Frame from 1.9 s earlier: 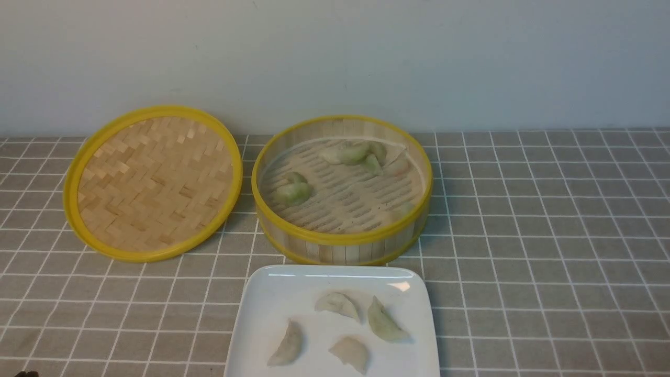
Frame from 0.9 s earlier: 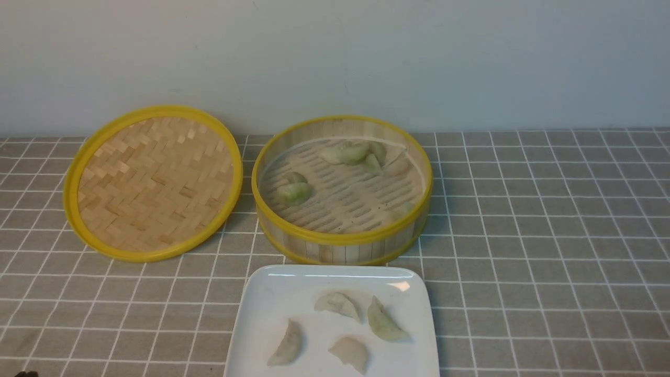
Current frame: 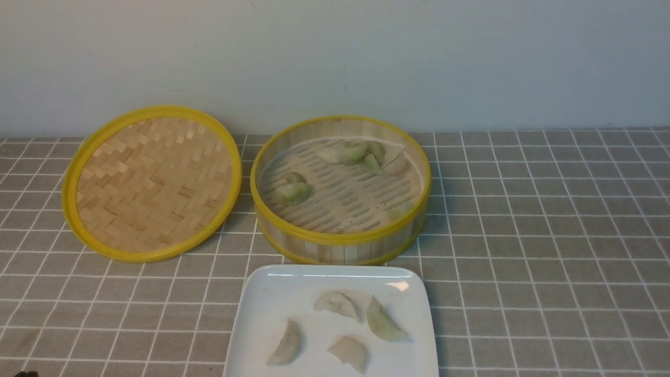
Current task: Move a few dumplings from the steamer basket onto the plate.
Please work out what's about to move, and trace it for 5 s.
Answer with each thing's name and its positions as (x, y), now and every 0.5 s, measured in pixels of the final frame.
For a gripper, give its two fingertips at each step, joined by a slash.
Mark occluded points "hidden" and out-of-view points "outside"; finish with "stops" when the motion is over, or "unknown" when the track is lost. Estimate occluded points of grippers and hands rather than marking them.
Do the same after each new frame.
green dumpling: (399, 214) (399, 214) (399, 214) (399, 214) (399, 214) (399, 214) (396, 214) (381, 218) (366, 221) (361, 223) (360, 212)
robot's right gripper: outside (604, 158)/(604, 158) (433, 143)/(436, 142) (379, 194)/(400, 182) (373, 209)/(398, 196) (380, 204)/(404, 191) (389, 204)/(413, 191) (393, 219)/(407, 211) (383, 196)/(385, 195) (378, 182)/(381, 181) (347, 229)/(373, 218)

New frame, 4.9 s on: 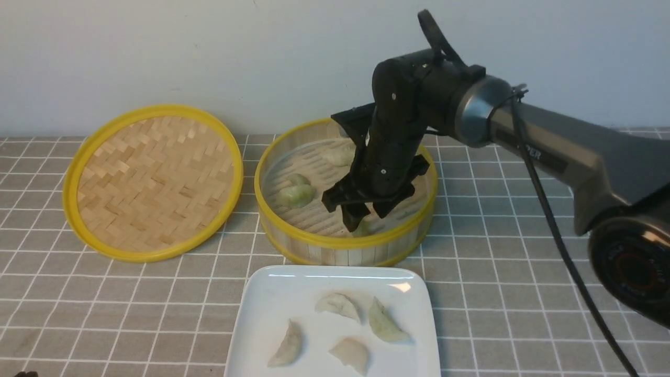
green dumpling: (361, 225) (354, 161) (354, 299) (343, 355) (335, 368) stops
pale pink dumpling: hidden (401, 168) hidden hidden (401, 168) (401, 168) (401, 168) (385, 166) (359, 165) (373, 304) (388, 356)
robot's right gripper: (350, 222)/(376, 212) (345, 165)/(359, 159) (351, 313)/(367, 304) (327, 299)/(365, 275) (358, 168)/(393, 152) (381, 170)/(416, 156) (378, 178)/(411, 165) (363, 165)/(383, 160) (343, 143)/(366, 136) (349, 323)/(373, 306) (367, 358)/(403, 331)

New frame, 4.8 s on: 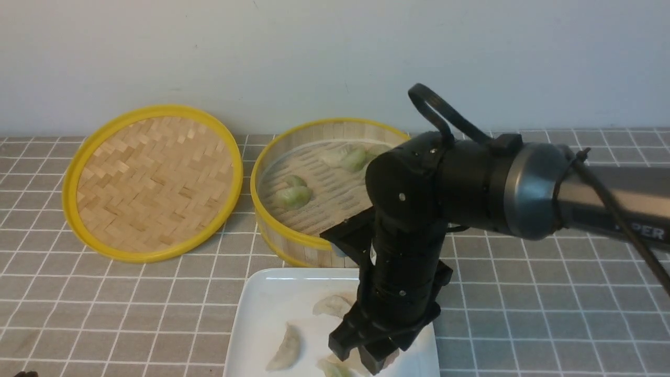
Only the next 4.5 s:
pale pink dumpling: (384, 357) (395, 354) (401, 352) stops
robot's right gripper: (373, 361)/(398, 343) (346, 309)/(385, 284) (558, 152)/(559, 151) outside outside outside outside outside stops

